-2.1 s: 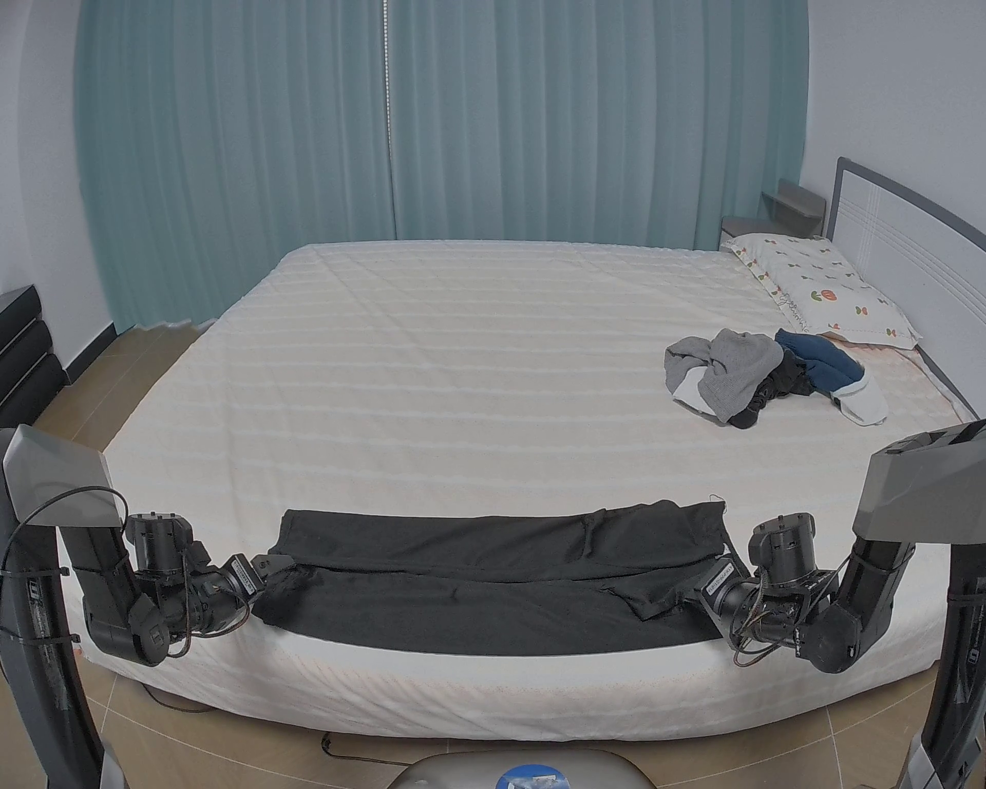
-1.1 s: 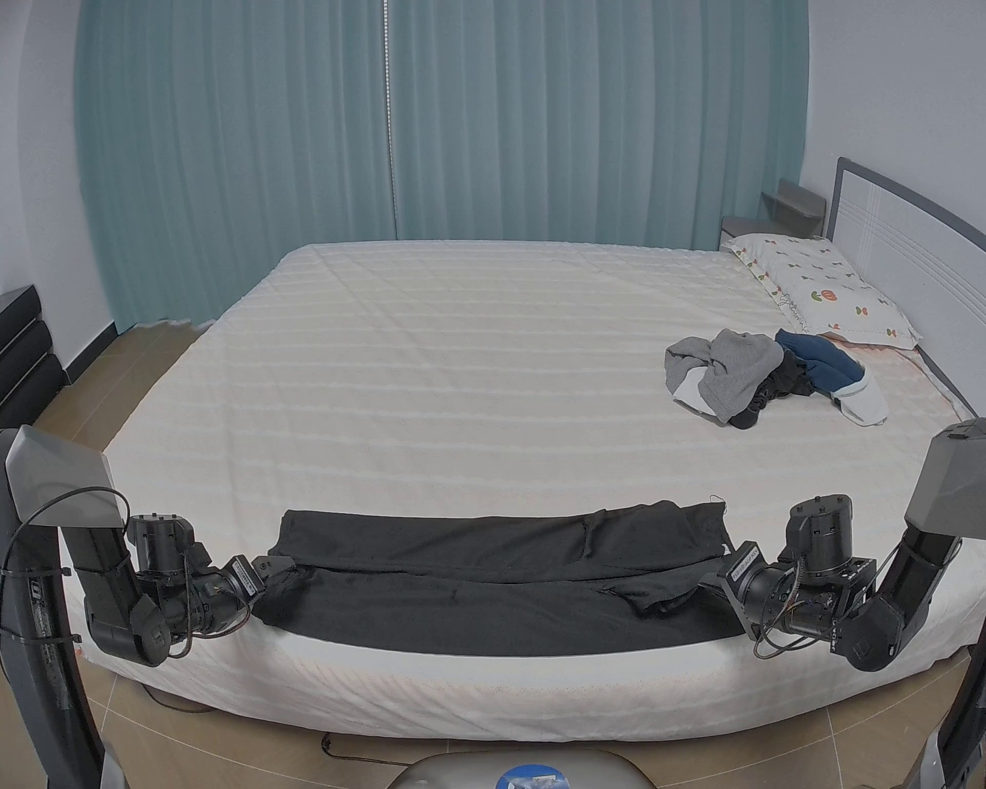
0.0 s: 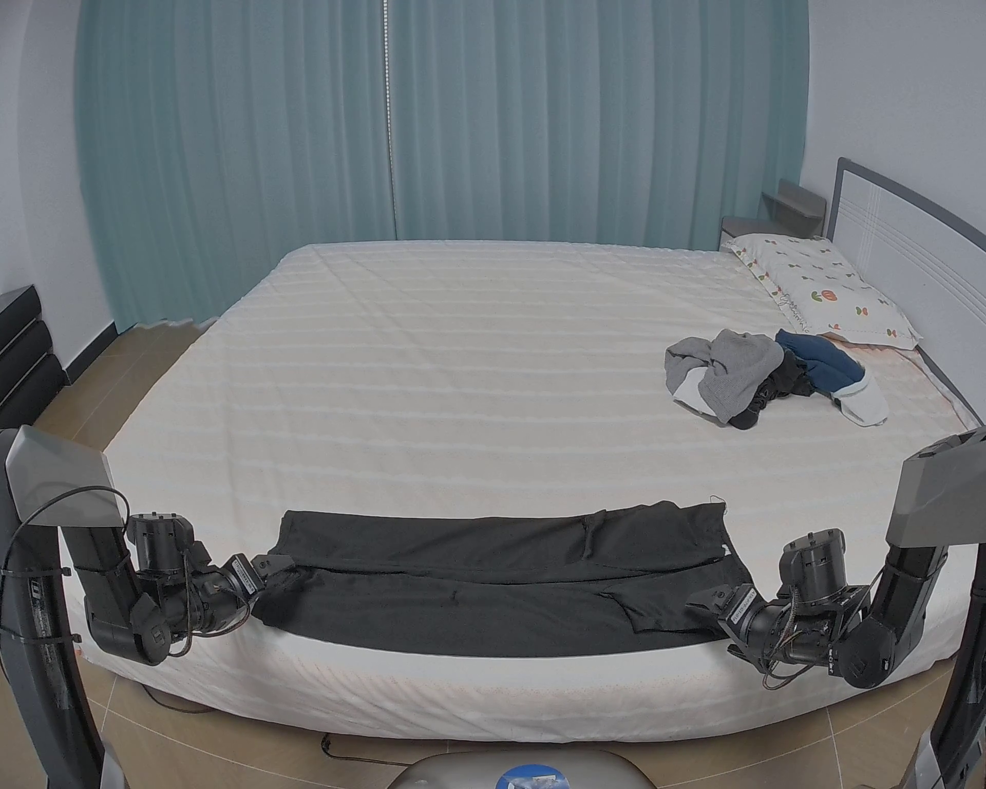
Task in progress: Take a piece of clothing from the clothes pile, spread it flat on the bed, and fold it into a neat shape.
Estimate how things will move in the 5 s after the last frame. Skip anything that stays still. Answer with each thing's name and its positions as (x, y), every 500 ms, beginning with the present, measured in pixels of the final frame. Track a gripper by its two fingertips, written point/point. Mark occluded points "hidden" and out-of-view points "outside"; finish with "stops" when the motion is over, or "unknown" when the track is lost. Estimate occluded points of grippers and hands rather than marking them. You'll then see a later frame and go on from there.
black trousers: (508, 584) (508, 584) (508, 584) (508, 584) (508, 588) (508, 603) stops
robot's left gripper: (252, 597)/(290, 562) (251, 590)/(286, 553) (251, 580)/(284, 539) (251, 577)/(284, 536) (243, 563)/(277, 521) (246, 567)/(280, 526) (251, 570)/(292, 535) (266, 574)/(316, 563) (267, 578)/(319, 572) (270, 578)/(320, 574) (294, 580)/(299, 580)
robot's right gripper: (693, 594)/(731, 640) (713, 540)/(742, 596) (677, 533)/(702, 587) (677, 560)/(709, 605) (704, 538)/(725, 591) (729, 531)/(745, 586) (729, 544)/(745, 599) stops

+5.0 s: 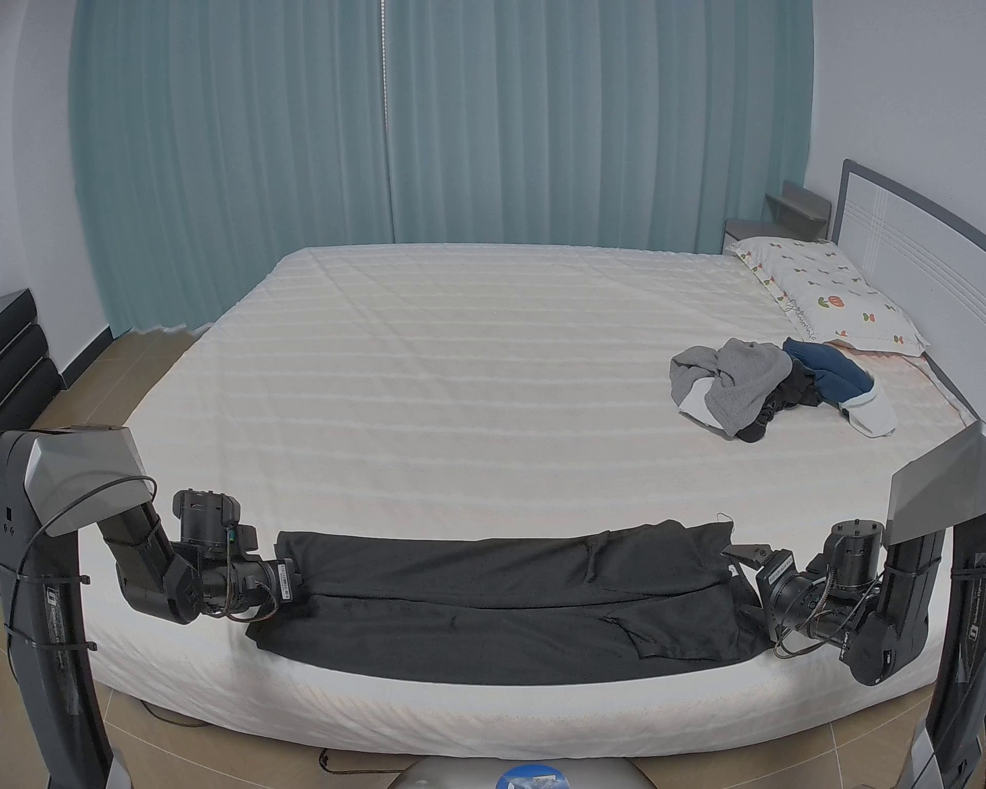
black trousers: (508, 607) (508, 607) (508, 607) (512, 606) (510, 587) (497, 588) (484, 588) (464, 590) (422, 594) (396, 600) (394, 602)
robot's left gripper: (294, 580)/(299, 580) (294, 572)/(299, 571) (294, 571)/(299, 571) (295, 565)/(299, 564) (295, 556)/(300, 554) (308, 544)/(312, 542) (317, 534)/(321, 533) (362, 528)/(368, 526) (437, 533)/(443, 532) (451, 550)/(507, 541) (424, 560)/(499, 534)

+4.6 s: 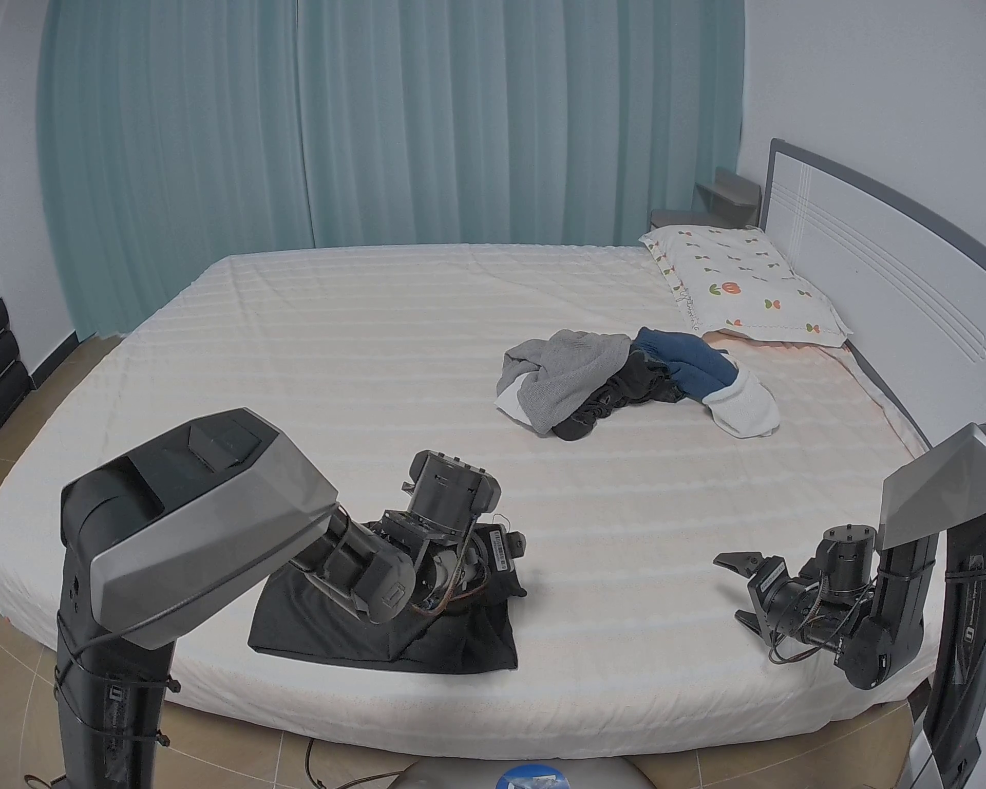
black trousers: (391, 601) (395, 602) (399, 602) (448, 603) (514, 603) (579, 603) (606, 605) stops
robot's left gripper: (446, 555)/(517, 541) (408, 551)/(482, 520) (345, 559)/(398, 508) (314, 582)/(354, 530) (314, 590)/(354, 538) stops
robot's right gripper: (722, 553)/(741, 606) (721, 554)/(740, 607) (721, 555)/(741, 607) (721, 556)/(740, 608) (721, 552)/(742, 603) (705, 543)/(743, 582) (649, 548)/(712, 568) (624, 558)/(693, 563) (689, 575)/(693, 574) (743, 608)/(746, 609) (731, 624)/(789, 627)

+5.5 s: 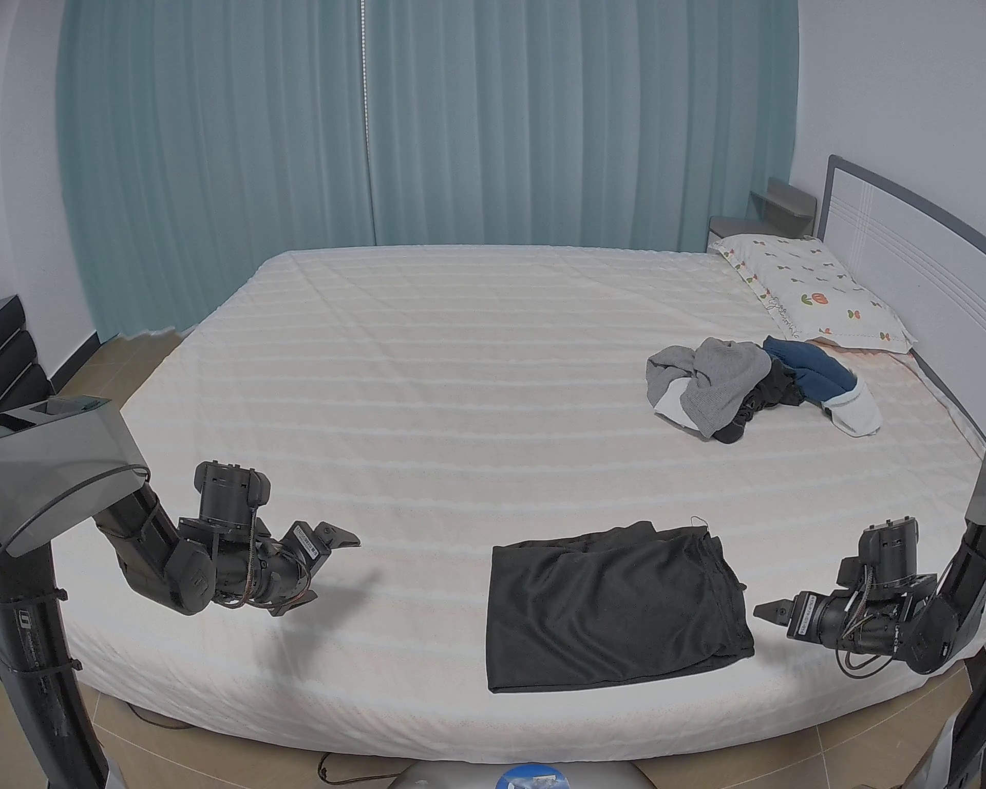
black trousers: (612, 609) (612, 609) (612, 609) (614, 609) (618, 609) (618, 609) (621, 632) stops
robot's right gripper: (759, 604)/(812, 617) (715, 597)/(765, 615) (695, 613)/(747, 621) (728, 627)/(731, 627) (743, 636)/(746, 636) (730, 592)/(776, 605) (702, 532)/(746, 552) (678, 537)/(723, 556) (708, 551)/(710, 552) (730, 543)/(732, 545) (737, 541)/(739, 543)

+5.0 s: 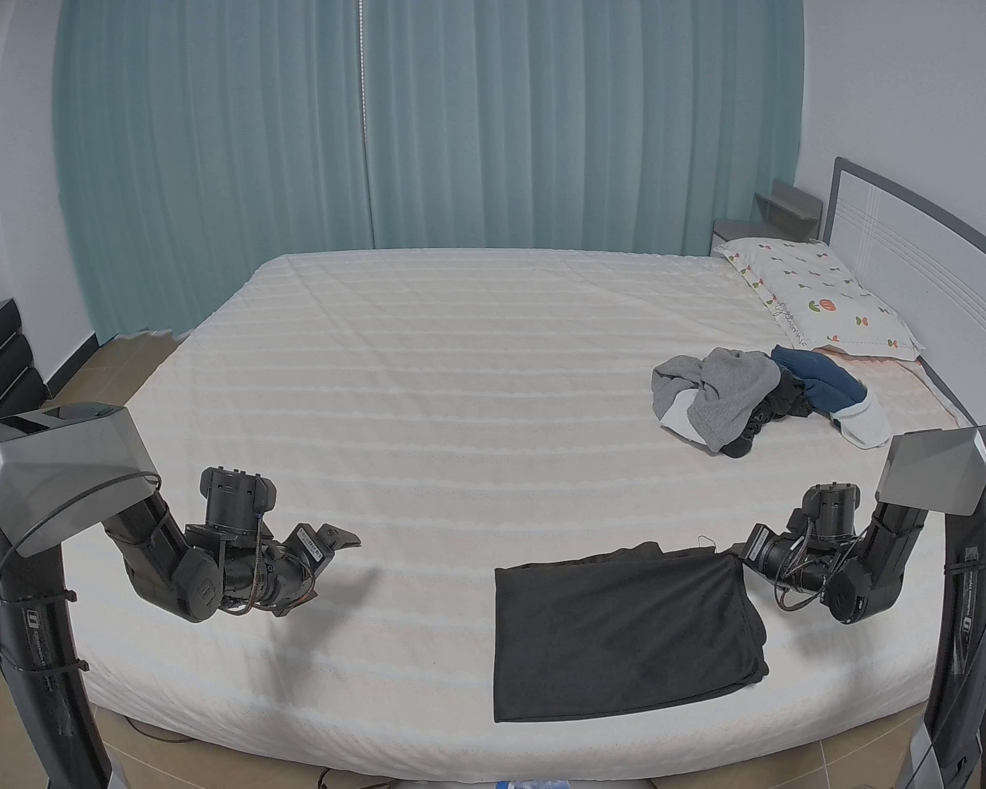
black trousers: (624, 632) (624, 632) (624, 632) (619, 603) stops
robot's right gripper: (737, 541)/(739, 543) (736, 539)/(744, 545) (728, 547)/(765, 576) (730, 603)/(768, 617) (715, 610)/(753, 621) (738, 626)/(741, 627) (751, 630)/(753, 631) (735, 628)/(769, 635) (734, 553)/(772, 567) (707, 513)/(745, 534) (721, 520)/(723, 522)

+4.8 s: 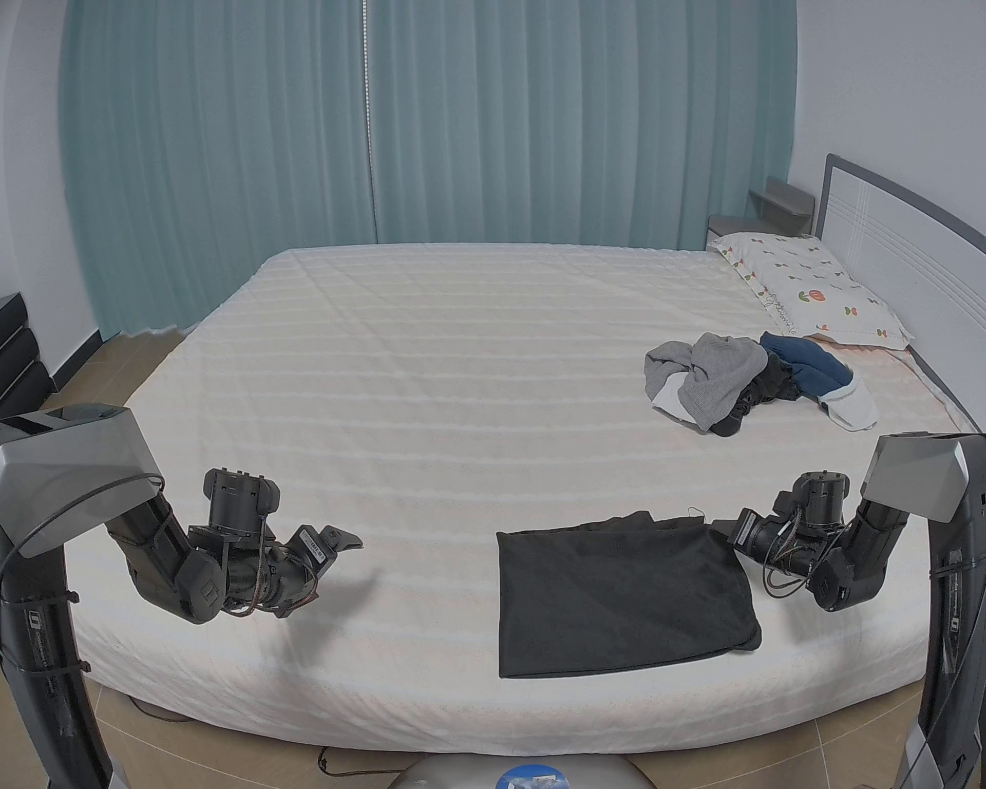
black trousers: (624, 596) (624, 596) (624, 596) (624, 596) (619, 596) (554, 601) (518, 608) stops
robot's left gripper: (316, 593)/(358, 544) (316, 593)/(358, 545) (316, 594)/(358, 545) (316, 593)/(358, 544) (317, 595)/(360, 546) (334, 602)/(380, 554) (343, 593)/(389, 546) (362, 600)/(420, 576) (375, 600)/(434, 579) (379, 604)/(435, 581) (402, 597)/(406, 595)
robot's right gripper: (715, 518)/(728, 525) (728, 517)/(729, 519) (737, 520)/(738, 522) (725, 503)/(756, 537) (754, 518)/(778, 561) (754, 548)/(774, 596) (750, 559)/(770, 608) stops

